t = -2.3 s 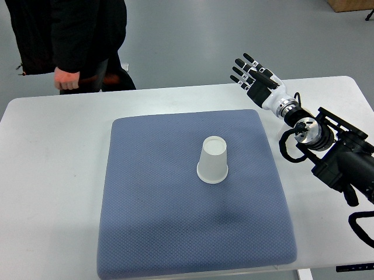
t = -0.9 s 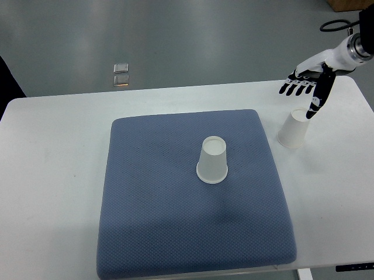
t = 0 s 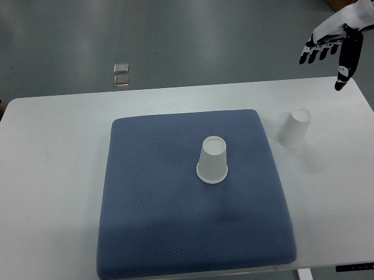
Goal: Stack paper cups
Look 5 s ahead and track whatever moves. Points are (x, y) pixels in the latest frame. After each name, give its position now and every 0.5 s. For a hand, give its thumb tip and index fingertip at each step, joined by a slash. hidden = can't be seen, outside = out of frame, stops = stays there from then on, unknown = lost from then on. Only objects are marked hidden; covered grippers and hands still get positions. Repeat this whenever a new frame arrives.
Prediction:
white paper cup: (294, 129) (294, 129) (294, 129) (294, 129) (294, 129) (296, 120) (309, 77) (271, 66) (231, 68) (212, 99) (212, 116)
black and white robot hand: (337, 89)/(301, 63) (322, 104)/(300, 76) (308, 123)/(293, 95) (304, 133)/(290, 105) (303, 133)/(292, 108) (305, 122)/(296, 99) (320, 77)/(306, 53) (284, 65)/(264, 40) (243, 66)/(219, 41) (221, 97)/(196, 72) (221, 115)/(197, 90)

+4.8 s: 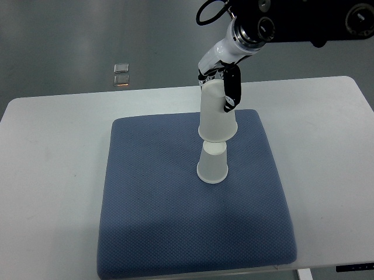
white paper cup: (217, 112) (205, 120) (208, 126) (213, 129) (216, 132) (217, 137) (217, 144) (215, 151) (213, 159) stops
black and white robot hand: (226, 111)/(201, 86) (215, 120)/(192, 95) (217, 127)/(196, 101) (223, 129)/(203, 104) (226, 133)/(206, 108) (227, 138)/(208, 113) (227, 146)/(208, 121) (226, 143)/(205, 119) (223, 125)/(200, 98) (192, 22)/(203, 5) (249, 19)/(238, 6)

